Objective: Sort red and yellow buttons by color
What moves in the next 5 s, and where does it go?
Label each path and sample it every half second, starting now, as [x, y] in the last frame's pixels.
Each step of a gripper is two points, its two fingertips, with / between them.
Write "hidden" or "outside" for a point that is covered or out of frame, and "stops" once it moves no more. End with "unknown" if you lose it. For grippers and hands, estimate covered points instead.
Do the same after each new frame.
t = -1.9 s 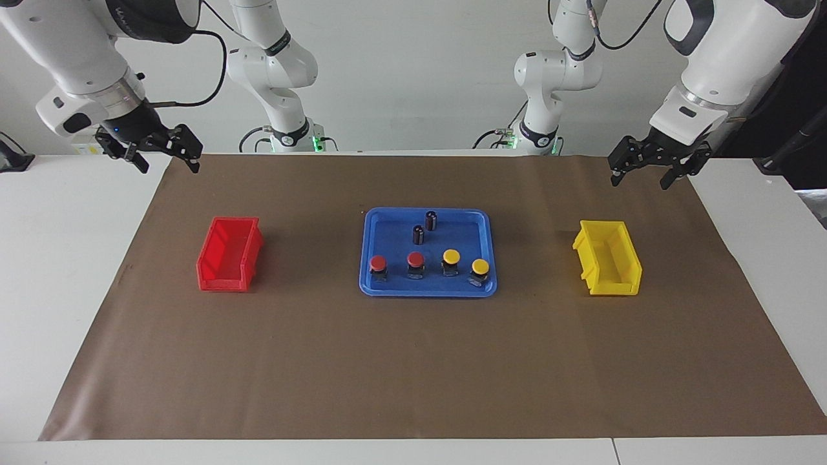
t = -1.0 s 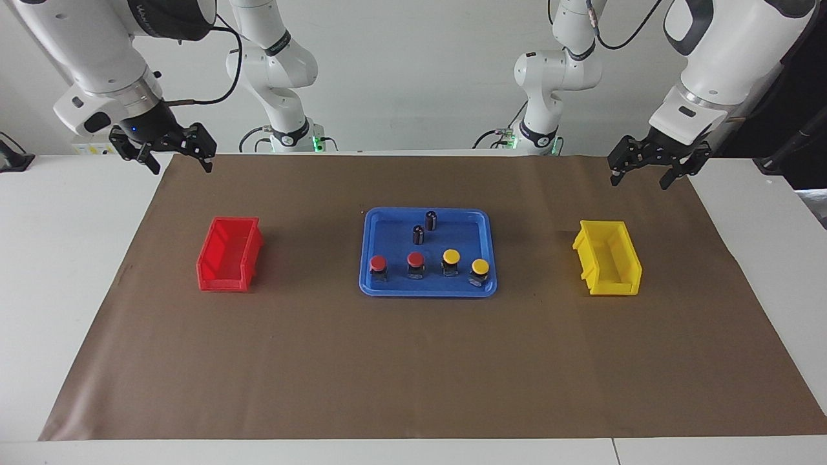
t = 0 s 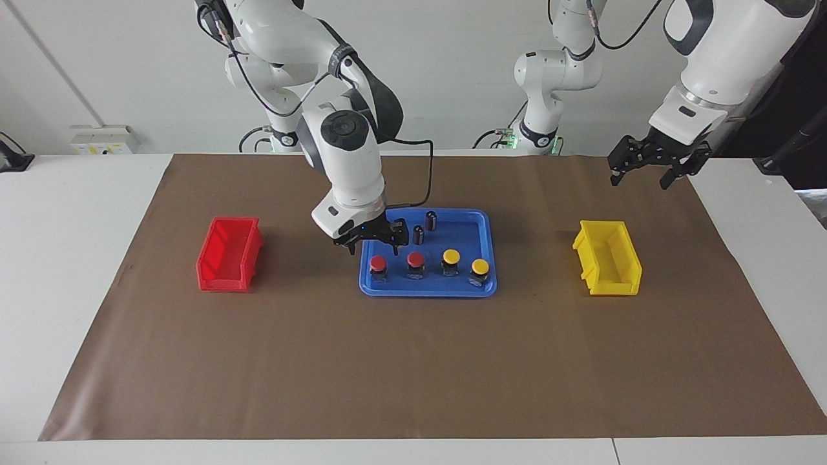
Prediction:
red push button: [379, 269] [379, 269] [379, 269] [362, 265] [260, 244] [225, 238] [232, 241] stops
yellow push button: [479, 271] [479, 271] [479, 271] [479, 271] [479, 271] [479, 271] [479, 271] [480, 272] [502, 256] [588, 238] [606, 241]
robot's left gripper: [618, 182]/[663, 185] [618, 182]/[663, 185] [618, 182]/[663, 185] [618, 182]/[663, 185] [553, 206]/[596, 207] [488, 237]/[522, 235] [470, 265]/[496, 262] [474, 269]/[489, 267] [490, 247]/[506, 245] [615, 230]/[632, 229] [616, 237]/[632, 237]
robot's right gripper: [354, 252]/[393, 253] [359, 266]/[396, 266] [365, 268]/[393, 268] [360, 266]/[376, 266] [222, 232]/[240, 229] [215, 240]/[232, 236] [225, 243]/[241, 240] [208, 239]/[242, 231] [242, 234]/[285, 227] [382, 245]/[422, 244] [402, 270]/[436, 271]

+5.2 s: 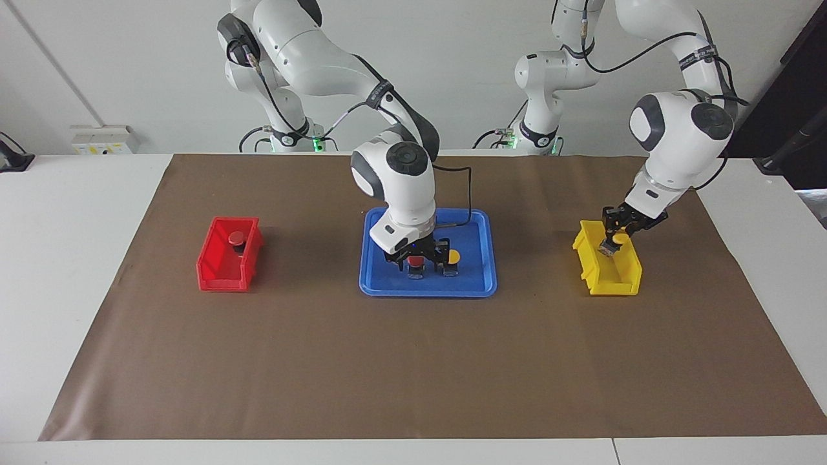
red push button: [415, 265] [415, 265] [380, 256] [265, 255] [224, 258] [224, 263] [227, 271] stops
yellow push button: [451, 262] [451, 262] [451, 262] [451, 262] [451, 262] [451, 262] [451, 262] [452, 262] [509, 252] [592, 245] [628, 252]
robot's left gripper: [610, 237]/[626, 236] [605, 238]/[619, 237] [600, 239]/[620, 238] [611, 222]/[647, 222] [477, 236]/[512, 232] [443, 249]/[476, 245] [438, 259]/[464, 255] [445, 261]/[460, 259] [483, 253]/[499, 250] [600, 235]/[618, 233] [628, 250]/[645, 250]
robot's right gripper: [402, 269]/[434, 270] [402, 266]/[427, 266] [371, 257]/[388, 257] [229, 249]/[248, 245] [214, 263]/[231, 257] [211, 262]/[228, 256] [209, 264]/[235, 256] [171, 234]/[215, 221] [157, 185]/[205, 179] [136, 180]/[184, 177] [143, 176]/[190, 174]

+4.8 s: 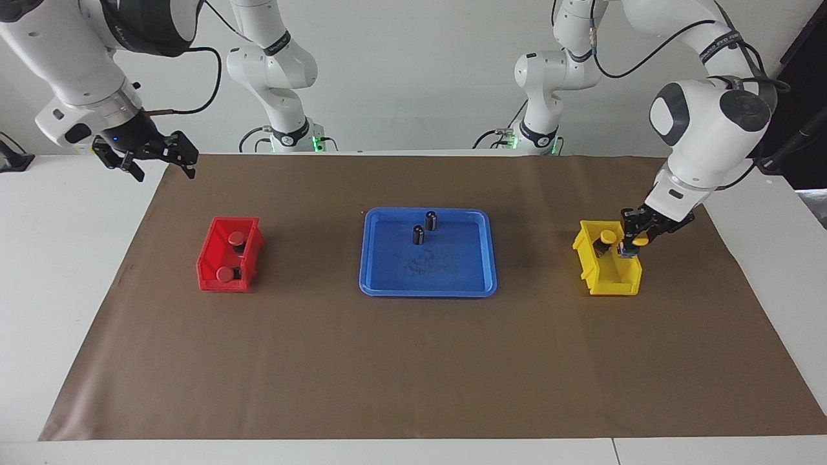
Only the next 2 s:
yellow push button: [633, 245] [620, 264] [615, 270] stops
robot's left gripper: [631, 241]/[648, 241] [616, 259]/[633, 259] [610, 266]/[626, 266] [607, 270]/[627, 270] [620, 250]/[658, 249]

